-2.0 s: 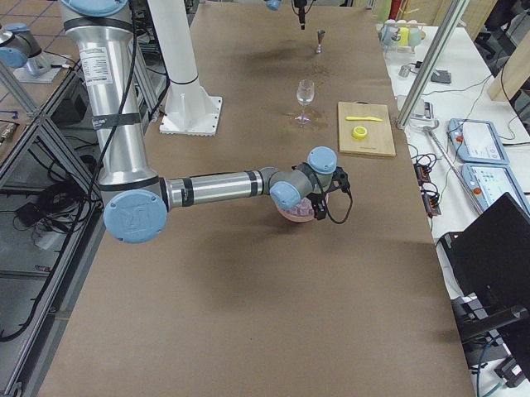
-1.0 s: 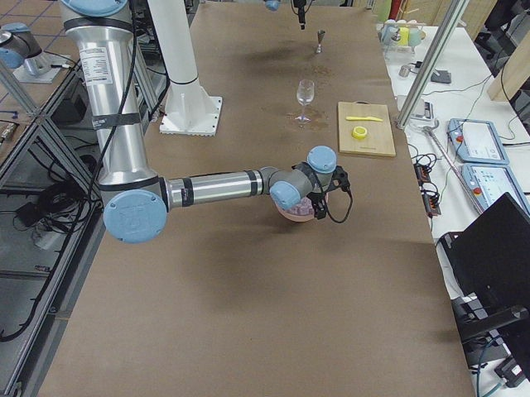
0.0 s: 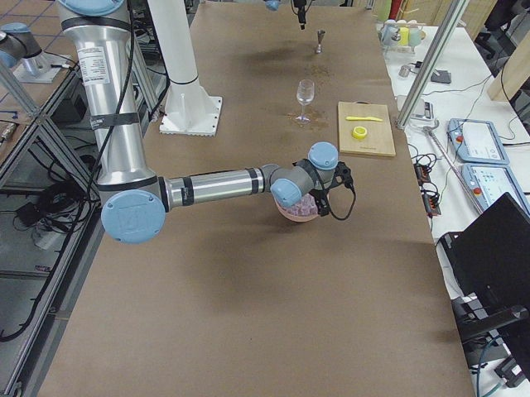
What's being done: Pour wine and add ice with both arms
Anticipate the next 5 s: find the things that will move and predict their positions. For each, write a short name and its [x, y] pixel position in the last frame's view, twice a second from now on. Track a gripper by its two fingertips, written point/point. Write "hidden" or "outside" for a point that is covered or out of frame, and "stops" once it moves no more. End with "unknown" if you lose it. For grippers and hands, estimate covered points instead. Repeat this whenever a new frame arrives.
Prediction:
robot's left gripper: [301, 28]/[300, 32] [302, 27]/[299, 32] [302, 26]/[299, 32] [303, 23]/[299, 30] [304, 22]/[300, 29] [305, 19]/[301, 27] [307, 18]/[301, 25] [307, 19]/[302, 25] [309, 21]/[304, 27] [312, 21]/[308, 28] [313, 28]/[309, 35]
robot's right gripper: [312, 193]/[321, 214] [319, 196]/[328, 218] [323, 206]/[332, 230] [322, 222]/[334, 246] [319, 232]/[332, 257] [314, 238]/[328, 263] [313, 240]/[326, 265] stops

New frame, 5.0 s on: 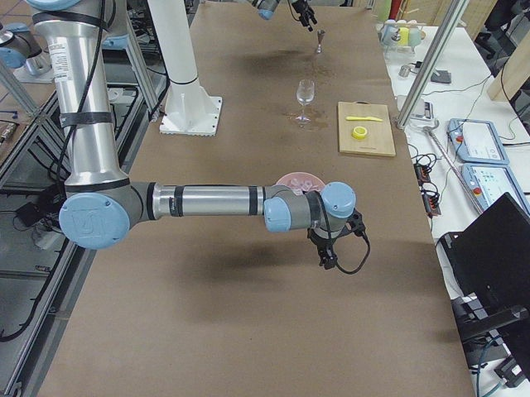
robot's left gripper: [313, 27]/[309, 34] [312, 32]/[309, 40] [313, 34]/[309, 42] [315, 37]/[311, 44] [317, 40]/[313, 47] [319, 40]/[315, 48] [320, 40]/[317, 48] [320, 40]/[317, 49] [321, 44]/[319, 48] [322, 45]/[321, 47] [325, 43]/[324, 45]
robot's right gripper: [311, 239]/[323, 264] [311, 238]/[322, 263] [310, 238]/[322, 263] [310, 237]/[321, 262] [310, 235]/[321, 260] [310, 233]/[321, 258] [310, 231]/[321, 257] stops

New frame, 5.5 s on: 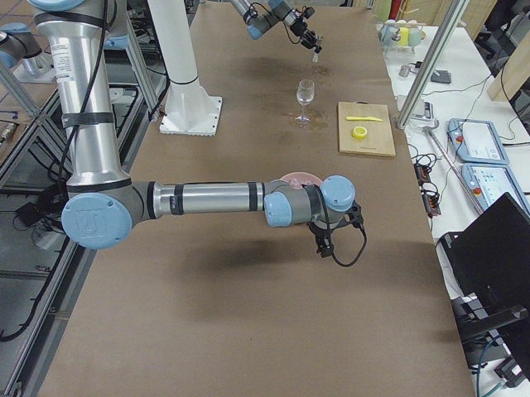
metal jigger: [317, 49] [305, 62] [302, 63] [303, 63] [307, 63] [311, 64] [312, 63] [315, 59] [319, 51] [324, 44] [326, 38]
robot's left gripper: [319, 53]/[317, 55] [307, 66]/[305, 69] [306, 69]/[303, 74] [308, 71]/[305, 77] [313, 69]/[310, 74] [317, 68]/[313, 73] [317, 67]/[313, 72] [317, 64]/[313, 68] [320, 61]/[316, 64] [330, 49]/[326, 54] [331, 41]/[328, 47]

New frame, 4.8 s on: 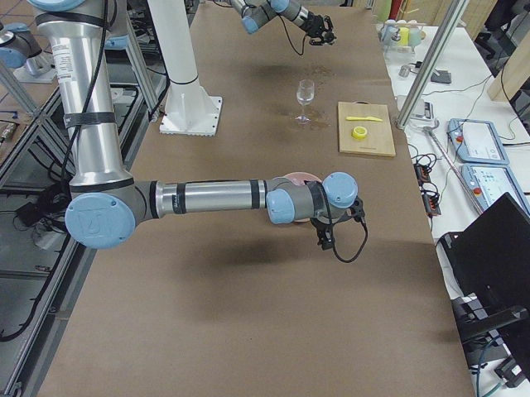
metal jigger: [326, 39] [324, 37] [323, 34] [321, 36] [319, 39] stops
robot's left gripper: [333, 41]/[329, 47] [328, 42]/[326, 46] [323, 38]/[322, 41] [320, 41]/[319, 43] [319, 42]/[318, 44] [318, 39]/[314, 45] [305, 32]/[300, 38] [298, 27]/[293, 31] [299, 13]/[297, 17] [301, 7]/[298, 13] [301, 3]/[299, 10]
robot's right gripper: [311, 218]/[321, 243] [313, 214]/[322, 239] [314, 209]/[323, 234] [314, 206]/[323, 231] [314, 205]/[323, 230] [314, 205]/[323, 230] [313, 204]/[323, 229] [314, 200]/[323, 225] [315, 194]/[324, 219] [314, 178]/[319, 201] [301, 178]/[307, 198]

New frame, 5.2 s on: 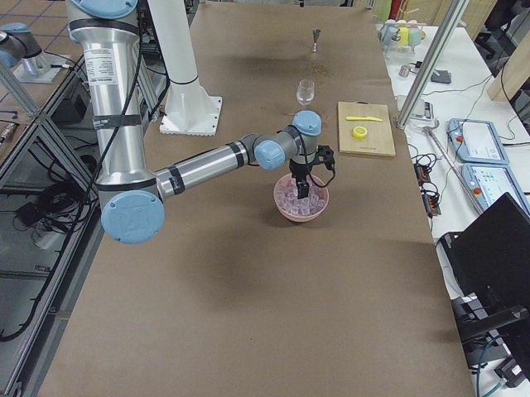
clear ice cube: [296, 198] [296, 198] [296, 197] [296, 195] [299, 191] [300, 169] [298, 127] [297, 92] [300, 83] [302, 83] [303, 90]
robot's right gripper: [295, 179]/[301, 199] [290, 183]/[295, 201] [290, 185]/[295, 200] [293, 187]/[297, 198] [295, 190]/[297, 195] [304, 174]/[306, 179] [305, 120]/[305, 125] [297, 89]/[296, 94] [300, 79]/[299, 83] [303, 77]/[302, 82] [305, 72]/[303, 85]

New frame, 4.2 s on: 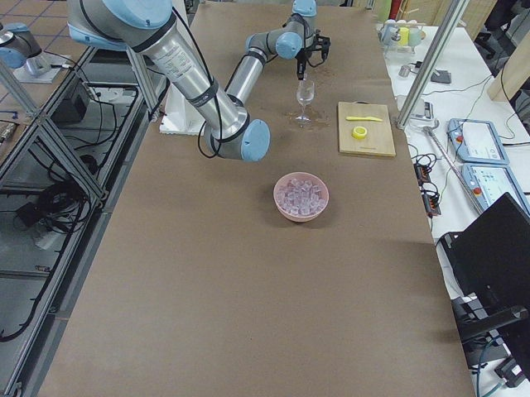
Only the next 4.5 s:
clear ice cube: [301, 79] [303, 86] [304, 94] [305, 98] stops
robot's right gripper: [301, 78]/[301, 82] [304, 76]/[303, 83] [308, 74]/[306, 91] [317, 112]/[318, 132] [312, 172]/[319, 195] [308, 217]/[319, 241] [310, 226]/[322, 250] stops

